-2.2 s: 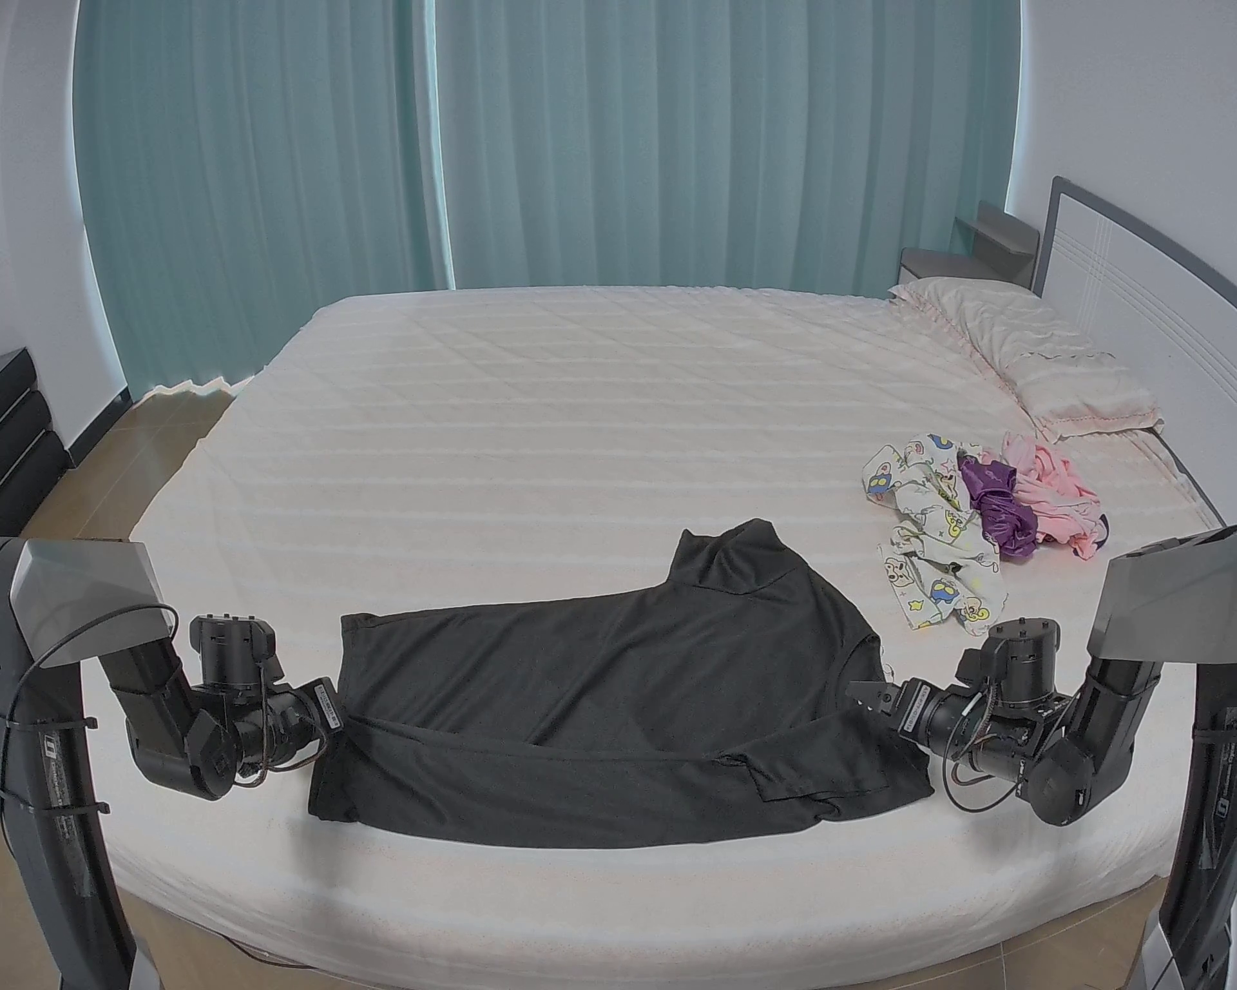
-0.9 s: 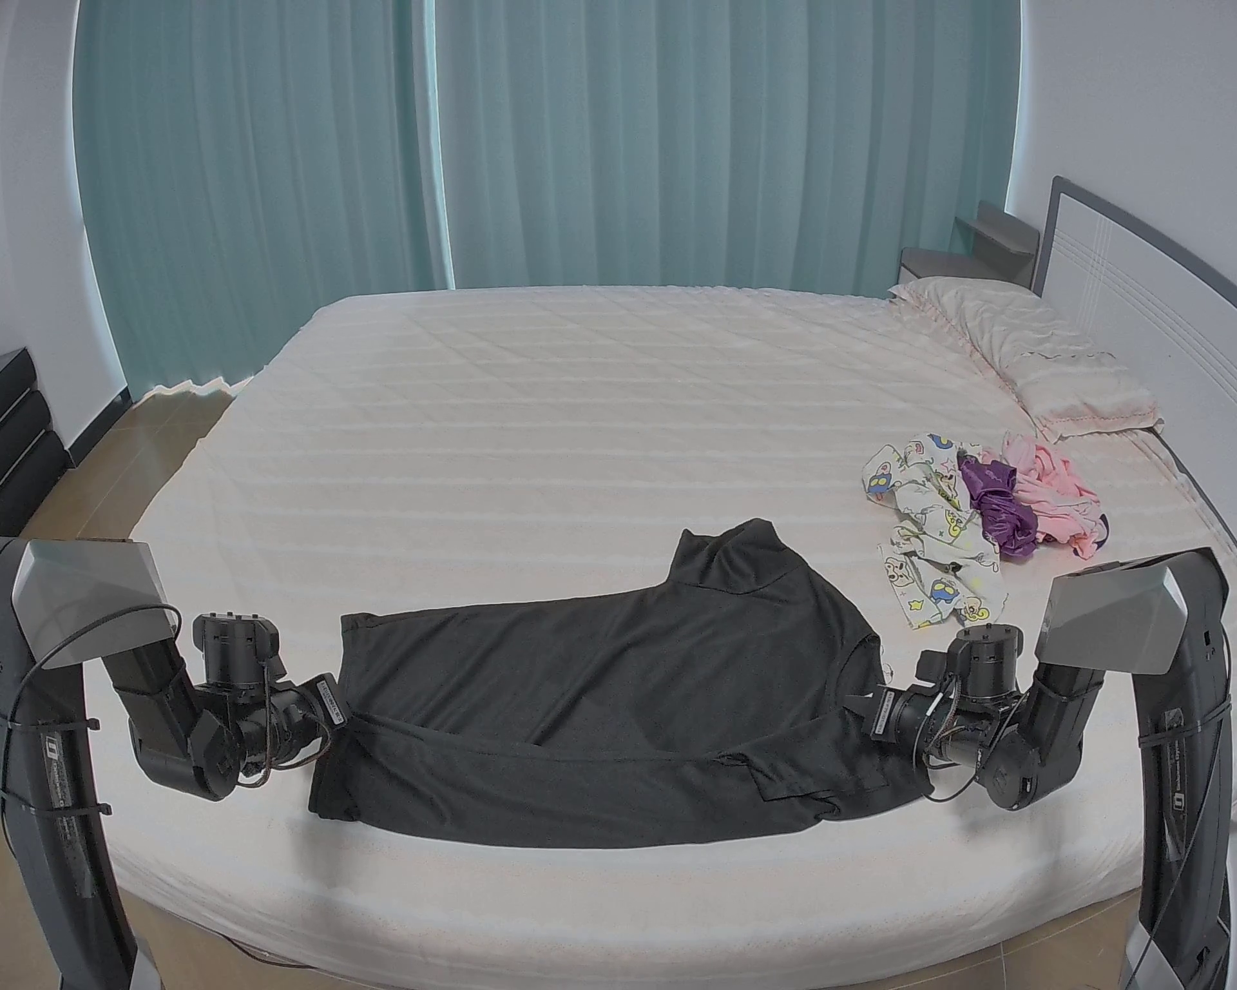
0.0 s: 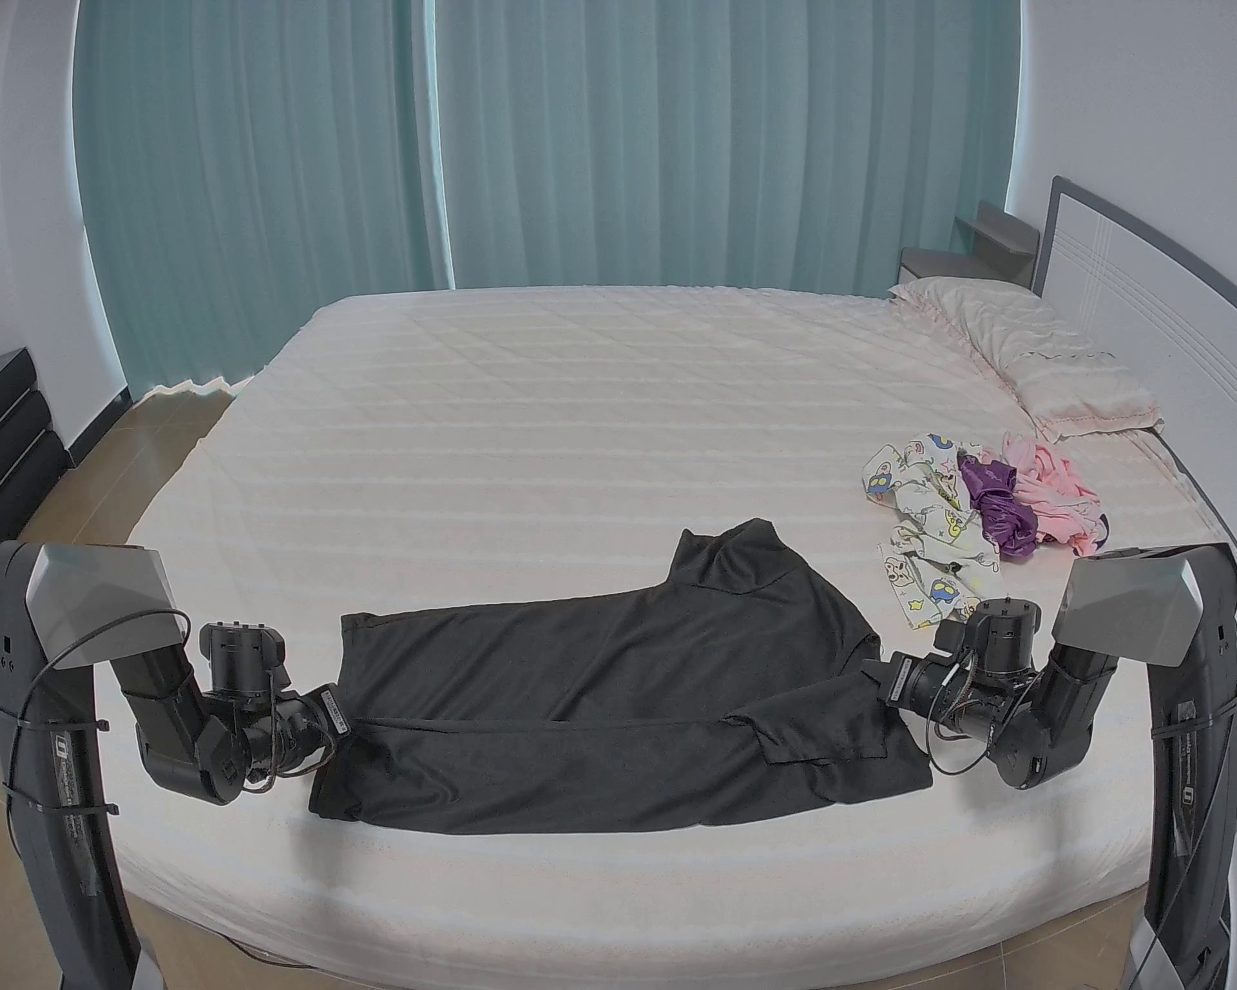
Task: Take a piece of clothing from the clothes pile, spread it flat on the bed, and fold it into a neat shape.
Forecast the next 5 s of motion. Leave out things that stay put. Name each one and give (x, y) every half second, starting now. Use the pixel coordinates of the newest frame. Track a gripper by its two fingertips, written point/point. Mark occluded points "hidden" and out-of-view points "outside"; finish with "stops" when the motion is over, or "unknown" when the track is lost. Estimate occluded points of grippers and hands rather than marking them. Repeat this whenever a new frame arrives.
robot's left gripper: (340, 714)/(343, 712) (320, 726)/(368, 703) (309, 729)/(361, 700) (300, 775)/(355, 774) (323, 791)/(338, 790) (319, 801)/(322, 801) (306, 810)/(326, 811) (294, 766)/(343, 744) (324, 727)/(380, 699) (338, 714)/(342, 713) (332, 718)/(336, 716)
robot's right gripper: (866, 662)/(869, 662) (846, 671)/(879, 680) (859, 670)/(911, 695) (878, 708)/(930, 738) (871, 717)/(925, 745) (872, 717)/(925, 747) (872, 719)/(925, 748) (871, 718)/(924, 748) (868, 720)/(921, 749) (863, 718)/(917, 747) (852, 696)/(903, 723)

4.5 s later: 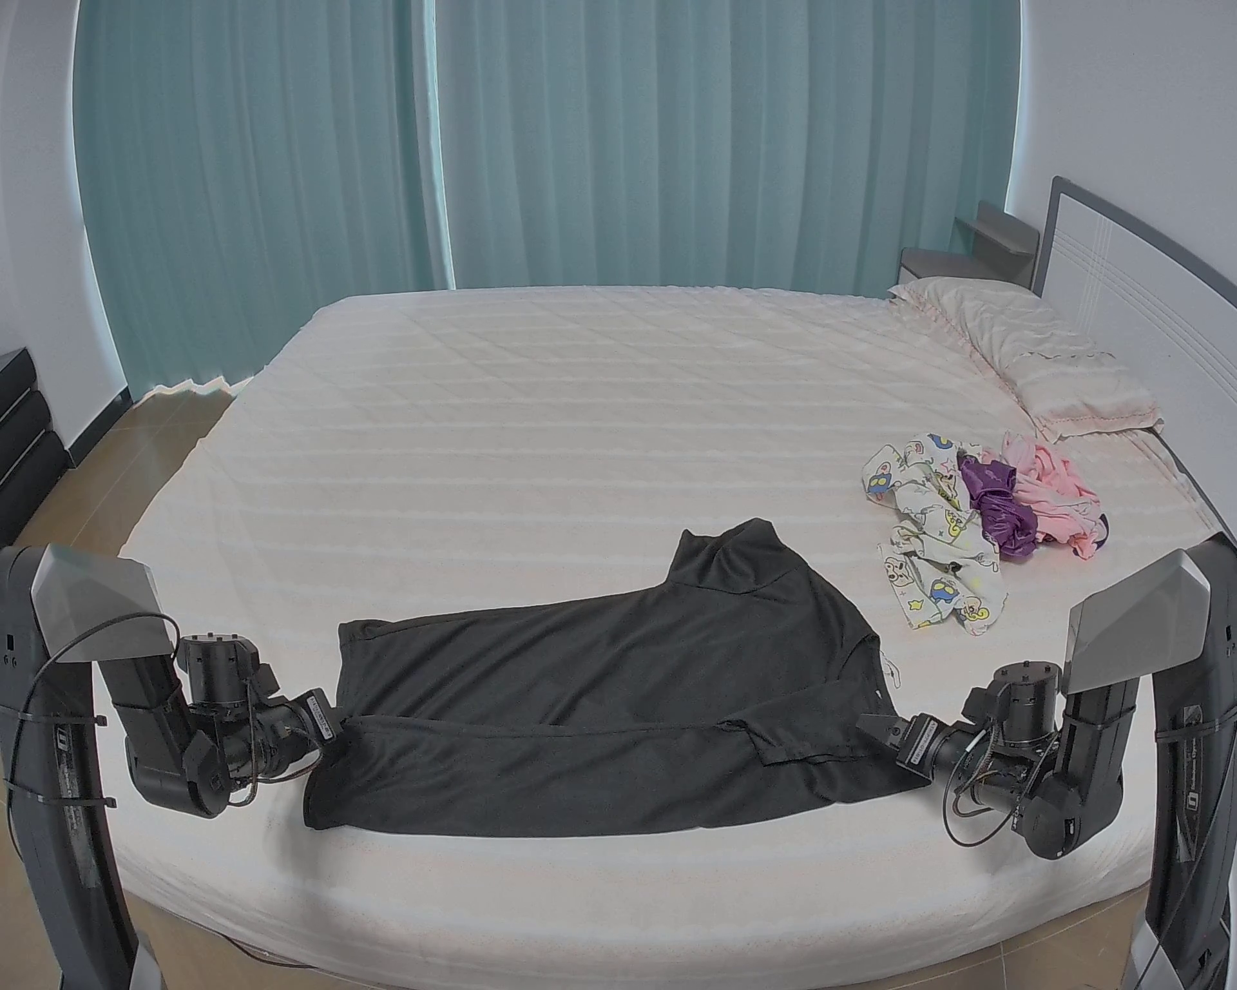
black T-shirt: (632, 704) (632, 704) (632, 704) (632, 704) (632, 704) (632, 704) (630, 704) (661, 707) (673, 716) (673, 721) (675, 739)
robot's left gripper: (338, 714)/(342, 713) (332, 718)/(336, 716) (333, 721)/(336, 719) (333, 721)/(336, 720) (335, 726)/(338, 724) (310, 740)/(365, 710) (289, 710)/(338, 669) (274, 700)/(321, 657) (278, 694)/(319, 645) (281, 691)/(322, 641) (287, 693)/(330, 644)
robot's right gripper: (863, 718)/(917, 747) (852, 696)/(903, 723) (831, 671)/(885, 685) (856, 679)/(859, 680) (861, 671)/(864, 672) (837, 664)/(884, 677) (883, 635)/(928, 675) (897, 636)/(938, 681) stops

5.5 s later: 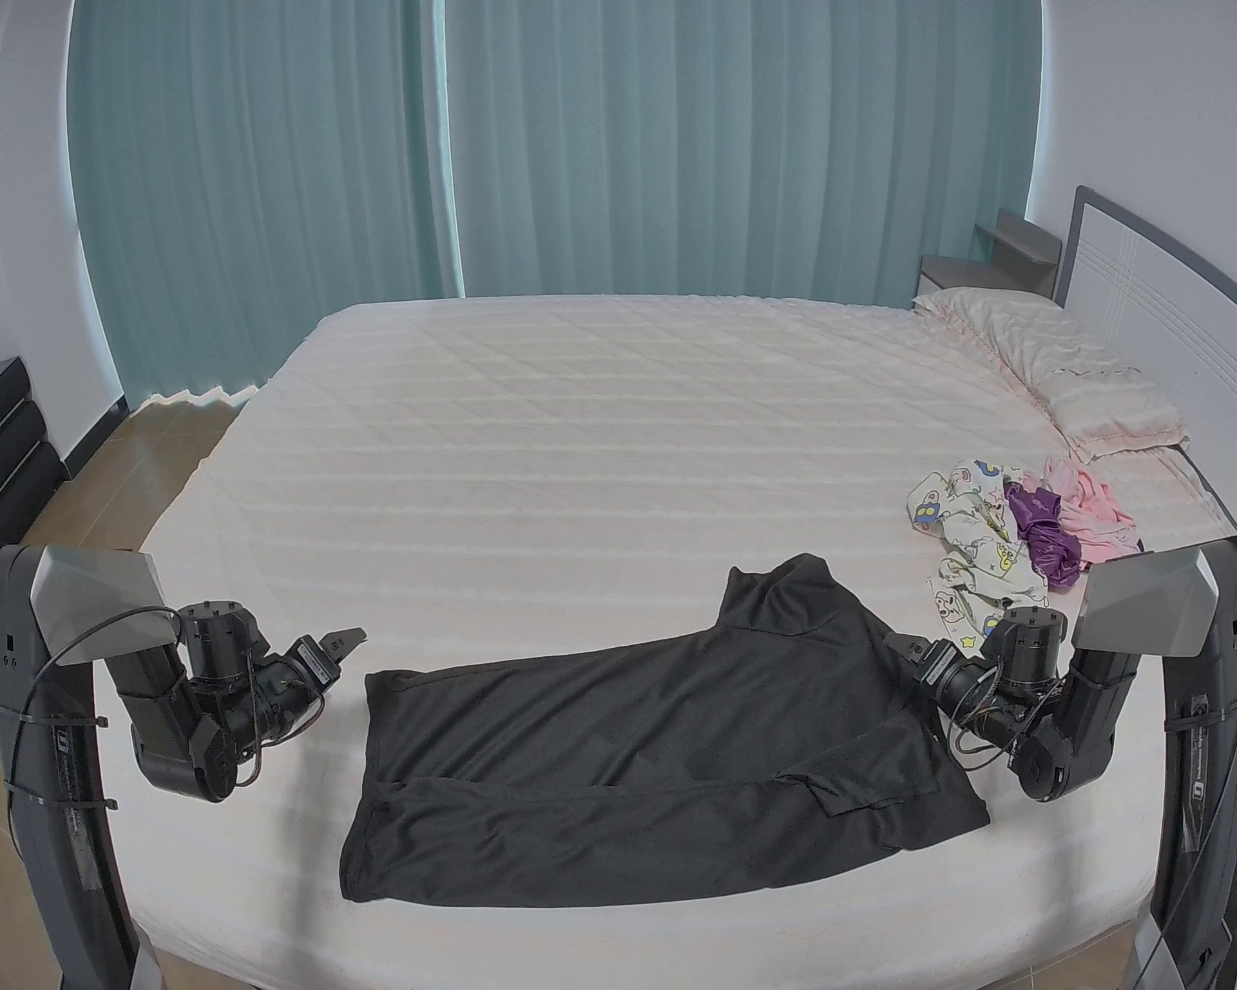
robot's left gripper: (316, 683)/(361, 637) (359, 687)/(412, 652) (385, 666)/(404, 658) (373, 642)/(377, 641) (348, 677)/(403, 653) (358, 677)/(415, 658) (376, 685)/(419, 673) (377, 655)/(381, 654) (367, 643)/(371, 642) stops
robot's right gripper: (891, 638)/(933, 682) (888, 639)/(931, 683) (888, 638)/(931, 683) (872, 629)/(921, 668) (855, 617)/(910, 652) (856, 620)/(910, 654) (846, 610)/(902, 643) (818, 598)/(879, 622) (808, 582)/(872, 592) stops

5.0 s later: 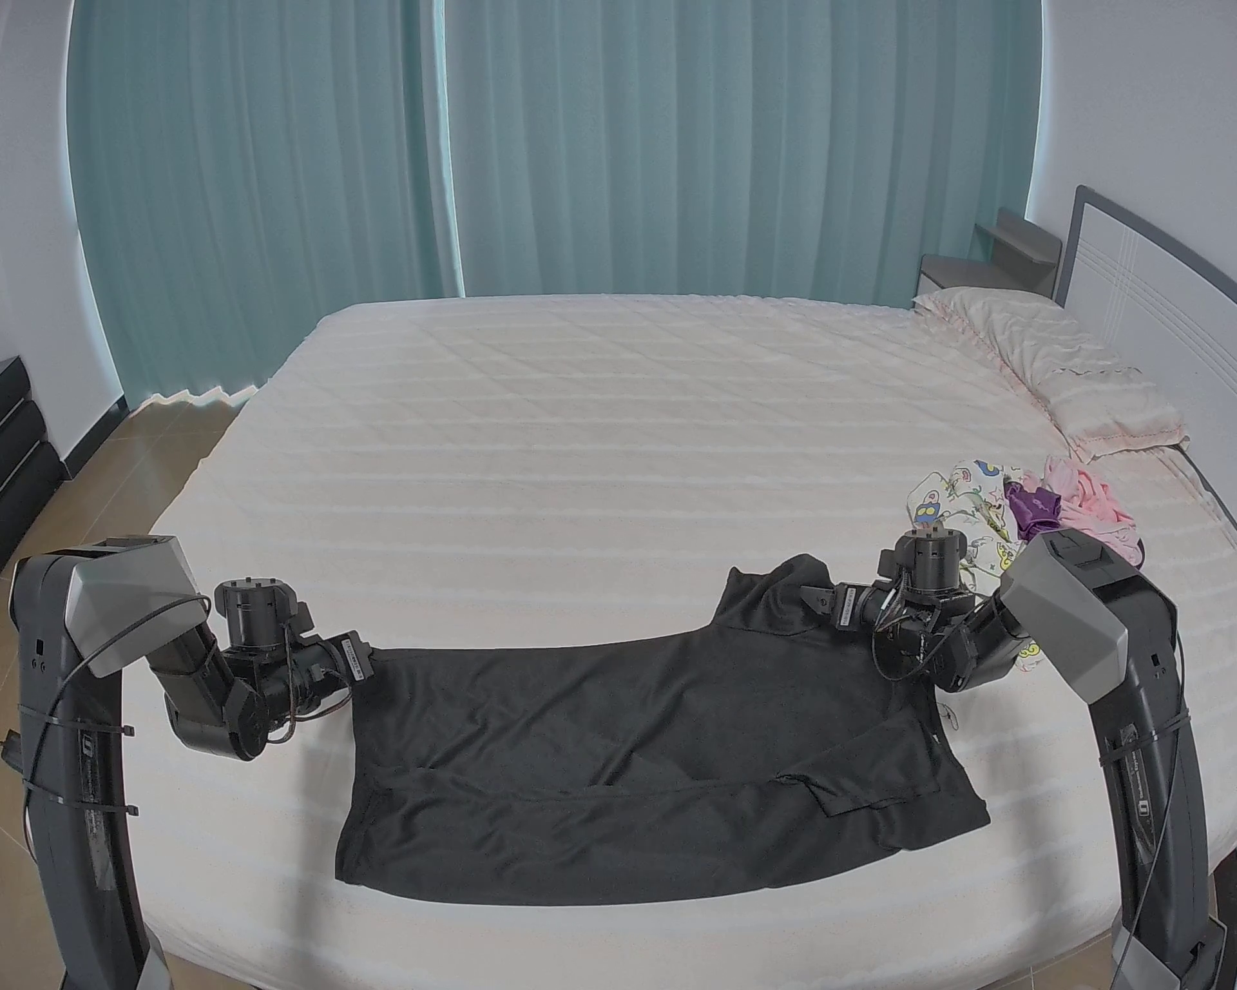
black T-shirt: (665, 752) (665, 752) (659, 742) (657, 741) (660, 745) (663, 762) (665, 771) (667, 778) stops
robot's left gripper: (361, 649)/(365, 647) (359, 649)/(363, 647) (345, 634)/(349, 633) (335, 634)/(338, 633) (330, 644)/(334, 643) (328, 666)/(332, 665) (332, 737)/(336, 737) (302, 763)/(368, 757) (293, 756)/(331, 707) stops
robot's right gripper: (806, 589)/(866, 595) (846, 588)/(850, 589) (863, 564)/(867, 564) (870, 570)/(873, 571) (878, 580)/(882, 581) (888, 613)/(891, 614) (895, 684)/(899, 684) (872, 690)/(930, 695) (870, 646)/(923, 665) (827, 659)/(882, 680) (871, 693)/(874, 694)

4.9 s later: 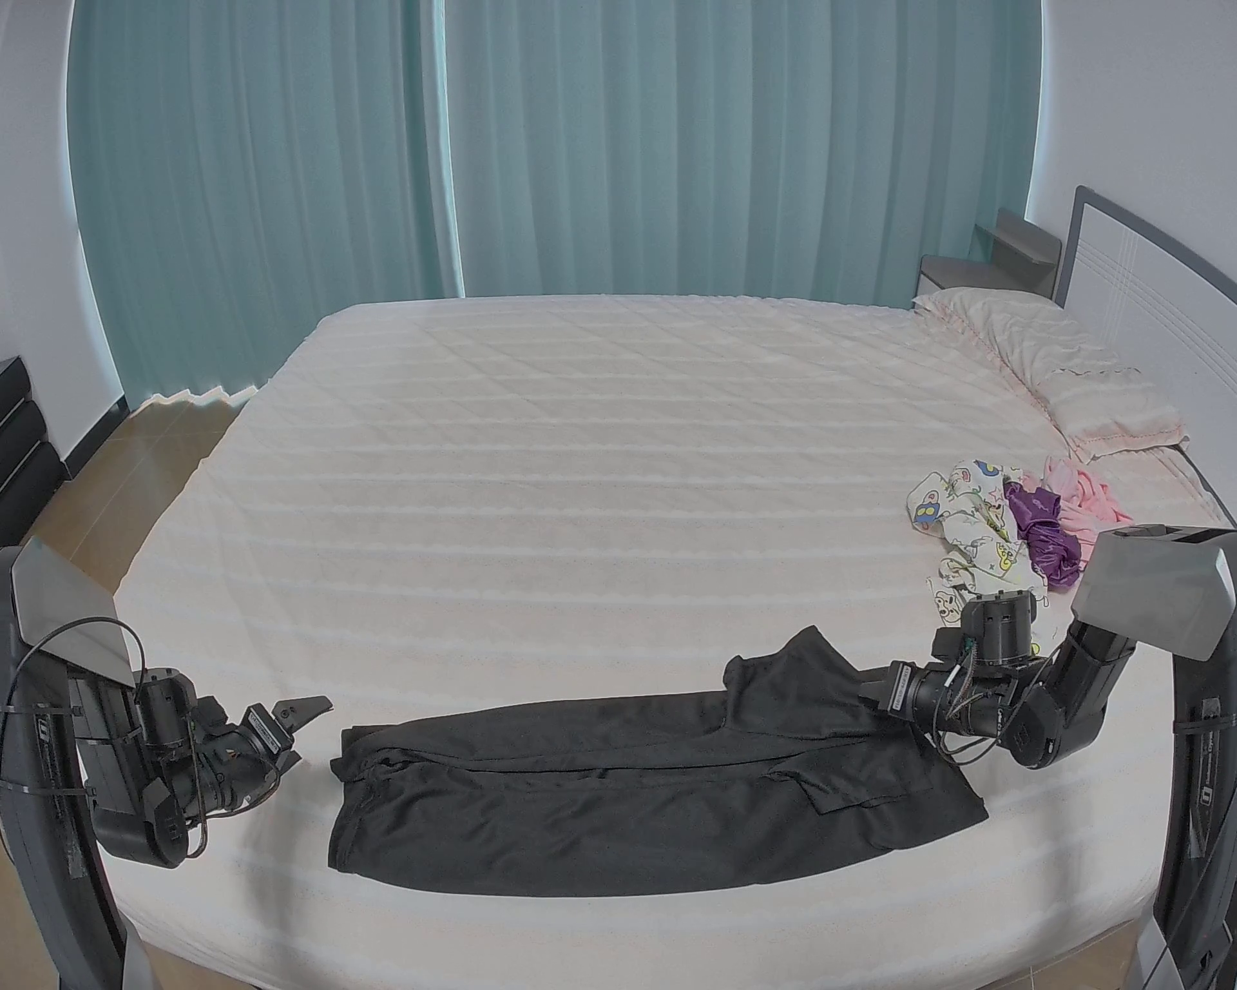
black T-shirt: (669, 783) (670, 785) (671, 785) (671, 785) (671, 785) (669, 766) (667, 742) (667, 737) (664, 735) stops
robot's left gripper: (296, 755)/(327, 703) (297, 755)/(328, 704) (297, 756)/(328, 704) (308, 727)/(345, 679) (336, 728)/(390, 681) (340, 734)/(392, 681) (332, 725)/(384, 673) (354, 725)/(388, 694) (356, 670)/(359, 667) (349, 639)/(352, 637) (348, 636)/(351, 633)
robot's right gripper: (863, 687)/(866, 688) (896, 706)/(899, 706) (877, 731)/(922, 735) (880, 690)/(926, 722) (883, 710)/(927, 747) (873, 730)/(921, 765) (874, 724)/(922, 760) (873, 725)/(921, 761) (873, 726)/(921, 761) (874, 711)/(917, 754) (849, 668)/(888, 718)

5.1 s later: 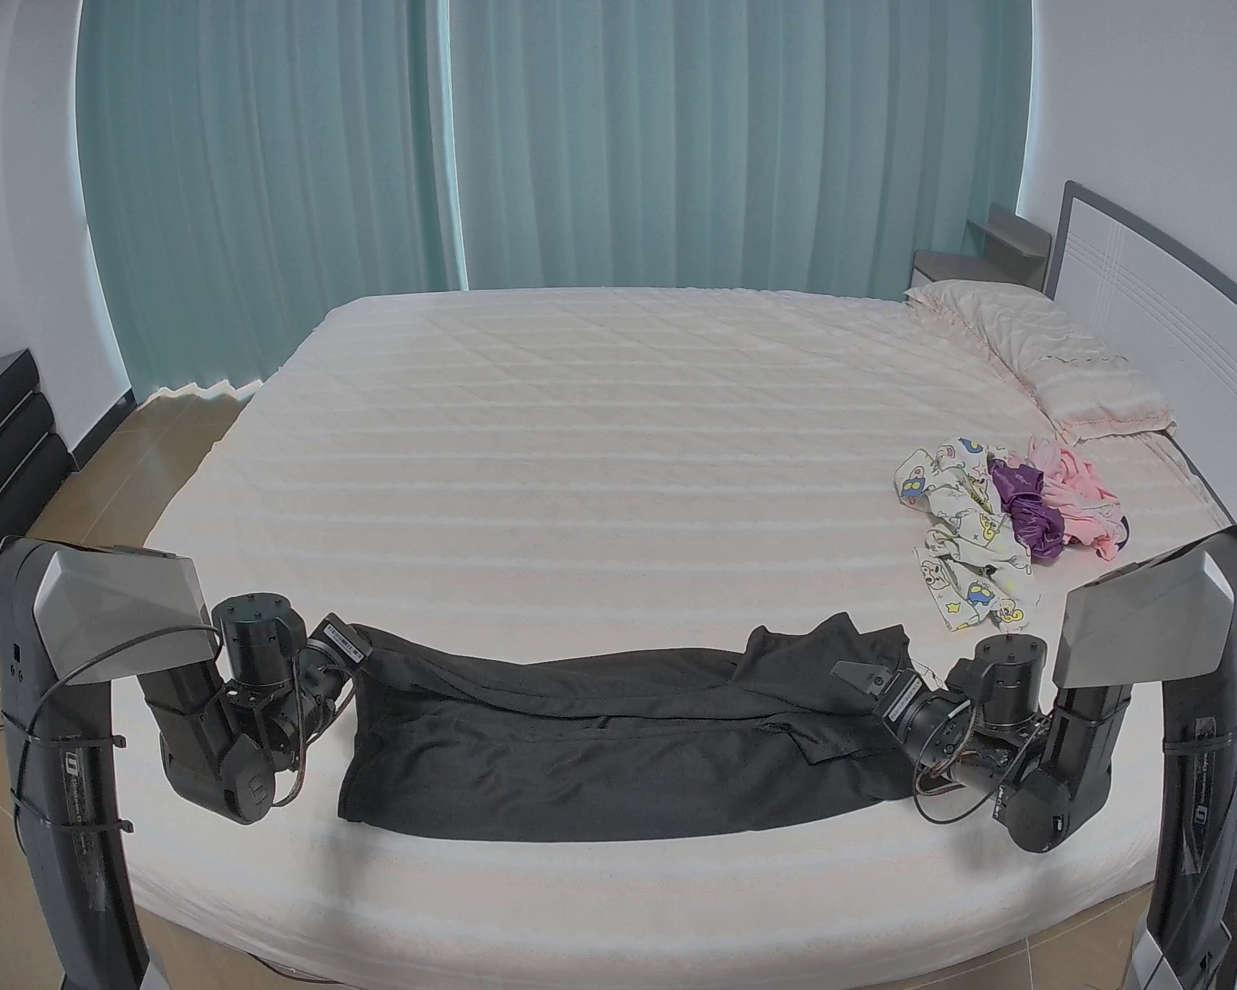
robot's left gripper: (348, 635)/(350, 632) (346, 633)/(349, 630) (345, 630)/(348, 627) (333, 593)/(336, 589) (332, 624)/(335, 621) (346, 695)/(349, 693) (354, 736)/(362, 732) (308, 739)/(372, 706) (304, 731)/(364, 693) (336, 718)/(401, 709) (355, 726)/(419, 722)
robot's right gripper: (840, 667)/(880, 717) (823, 667)/(867, 717) (846, 676)/(848, 679) (855, 599)/(857, 602) (877, 612)/(879, 615) (880, 663)/(882, 666) (881, 693)/(884, 696) (869, 670)/(915, 716) (888, 654)/(932, 703) (886, 657)/(930, 706) (875, 668)/(921, 715)

